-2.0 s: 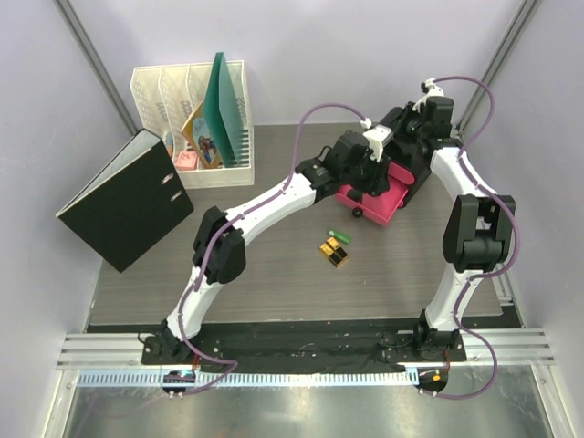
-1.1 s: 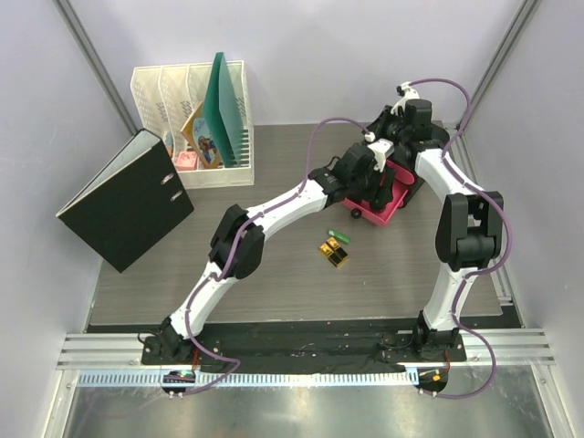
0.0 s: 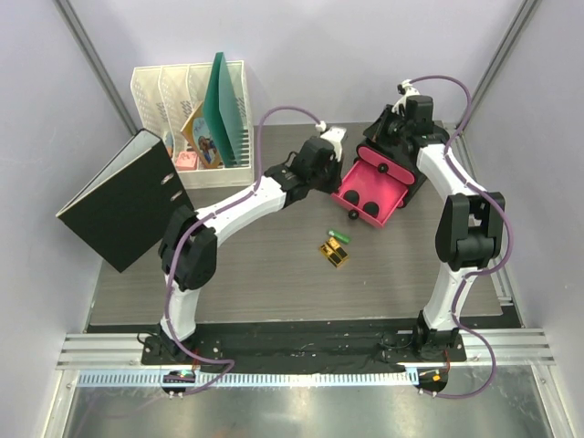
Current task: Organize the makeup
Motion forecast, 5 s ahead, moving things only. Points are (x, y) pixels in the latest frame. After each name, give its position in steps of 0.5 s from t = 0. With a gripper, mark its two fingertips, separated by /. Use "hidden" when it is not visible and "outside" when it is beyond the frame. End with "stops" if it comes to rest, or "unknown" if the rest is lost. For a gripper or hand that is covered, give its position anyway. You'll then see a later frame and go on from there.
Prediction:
pink drawer with black knob: (372, 193) (372, 193) (371, 194) (371, 195) (371, 195) (380, 186) (392, 170) (396, 165) (397, 164) (400, 161) (401, 160)
round black compact: (370, 209) (370, 209) (369, 211) (369, 211) (369, 212) (377, 203) (388, 187) (393, 183) (393, 183) hidden hidden
round black compact: (351, 197) (350, 197) (350, 198) (349, 199) (349, 200) (357, 192) (369, 176) hidden hidden hidden hidden
left gripper: (329, 192)/(339, 186) (326, 219)/(333, 216) (326, 224)/(333, 221) (331, 229)/(337, 226) (340, 221)/(345, 218) (348, 214)/(353, 211) (367, 196)/(371, 193) (375, 194)/(378, 191) (379, 194)/(382, 190) (385, 191)/(389, 187) (385, 188)/(389, 184)
right gripper: (367, 134)/(372, 138) (374, 139)/(380, 142) (382, 141)/(387, 145) (396, 140)/(402, 143) (404, 141)/(409, 145) stops

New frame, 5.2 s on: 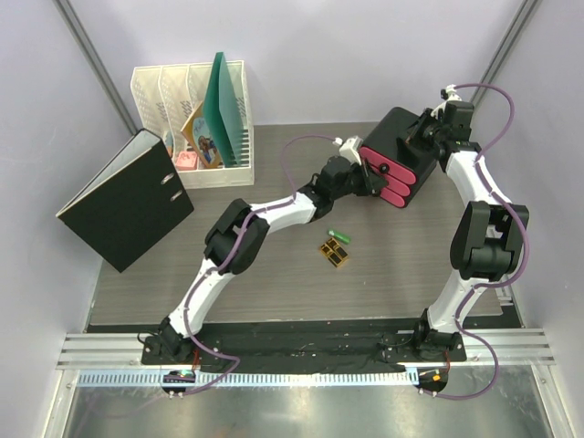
black drawer organizer: (401, 157) (401, 157) (401, 157) (401, 157) (401, 157) (397, 161) (389, 169) (381, 177) (381, 177) (388, 172) (386, 172)
pink drawer with black knob: (401, 160) (401, 160) (401, 160) (401, 160) (401, 160) (396, 164) (388, 172) (381, 180) (381, 180) (387, 175) (385, 175)
pink drawer with black knob: (397, 171) (397, 171) (397, 171) (397, 171) (397, 171) (393, 175) (385, 183) (377, 191) (377, 191) (383, 186) (381, 186)
left gripper: (383, 187)/(387, 183) (371, 201)/(373, 198) (360, 213)/(363, 211) (358, 215)/(361, 213) (345, 207)/(348, 204) (343, 205)/(346, 203) (345, 207)/(348, 204) (345, 207)/(348, 204) (345, 207)/(348, 204) (348, 204)/(350, 199) (332, 202)/(336, 192)
right gripper: (405, 141)/(411, 144) (407, 131)/(412, 134) (415, 117)/(420, 120) (426, 115)/(429, 118) (422, 114)/(425, 117) (419, 120)/(423, 123) (416, 132)/(420, 135) (415, 140)/(418, 143) (424, 110)/(427, 113) (400, 128)/(405, 132) (402, 152)/(407, 156)

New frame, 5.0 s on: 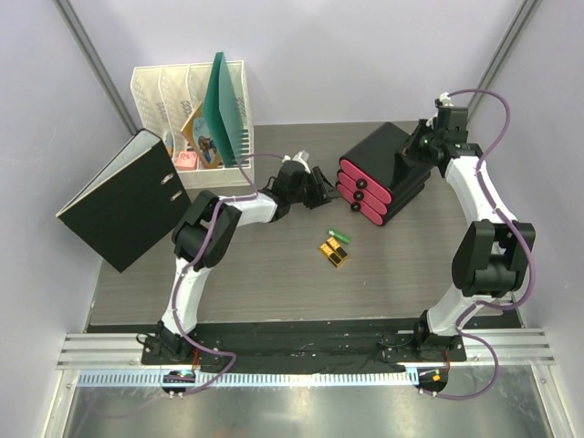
pink drawer with black knob: (381, 186) (381, 186) (381, 186) (381, 186) (381, 186) (380, 187) (378, 190) (363, 203) stops
left gripper: (331, 201)/(335, 191) (343, 212)/(349, 202) (348, 211)/(354, 200) (358, 220)/(367, 211) (355, 217)/(362, 208) (356, 213)/(360, 207) (355, 213)/(358, 208) (342, 224)/(345, 219) (333, 218)/(337, 213) (326, 218)/(333, 208) (326, 261)/(342, 233)

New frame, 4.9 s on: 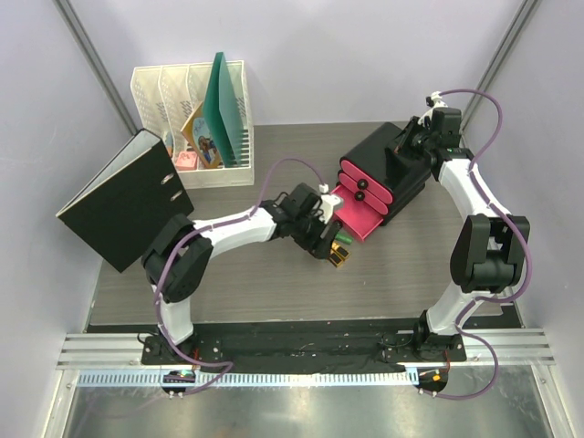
left gripper: (325, 258)/(339, 230) (328, 266)/(349, 239) (338, 270)/(361, 244) (339, 266)/(360, 239) (327, 264)/(352, 239) (344, 236)/(368, 211) (355, 231)/(377, 205) (357, 231)/(379, 205) (344, 243)/(369, 217) (333, 256)/(360, 229) (338, 269)/(363, 244)

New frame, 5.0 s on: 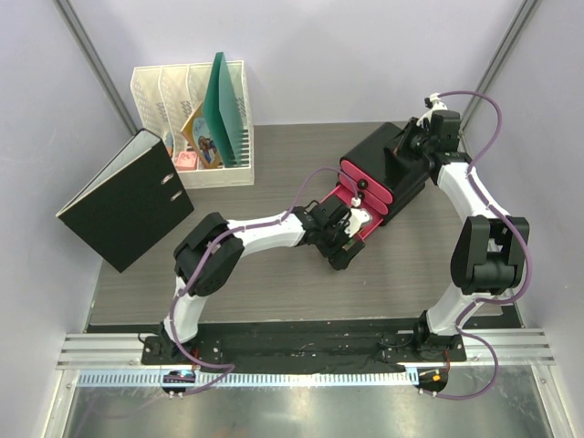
black and gold lipstick: hidden hidden (340, 245) (348, 232) (354, 222) (363, 215) (364, 214) (364, 214) hidden hidden hidden
left gripper: (339, 269)/(363, 245) (344, 266)/(369, 244) (338, 263)/(355, 246) (344, 243)/(356, 231) (352, 228)/(363, 217) (358, 232)/(381, 214) (343, 242)/(369, 222) (330, 253)/(359, 231) (333, 256)/(359, 237) (336, 257)/(363, 237) (341, 258)/(367, 236)

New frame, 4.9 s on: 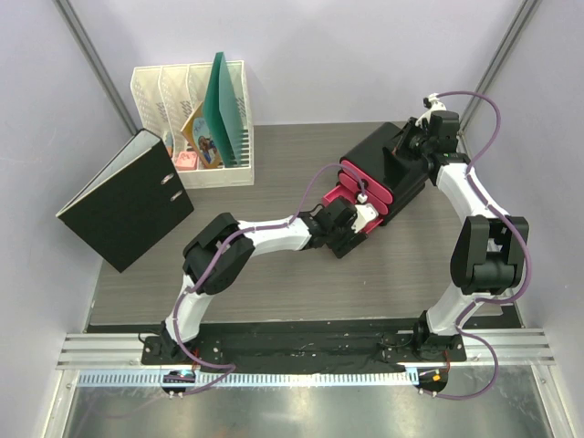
left gripper: (339, 258)/(366, 237) (350, 255)/(372, 228) (352, 255)/(373, 228) (350, 254)/(370, 226) (349, 251)/(369, 221) (352, 249)/(372, 219) (351, 246)/(370, 217) (343, 244)/(360, 216) (347, 228)/(364, 199) (354, 219)/(372, 190) (350, 213)/(364, 194)

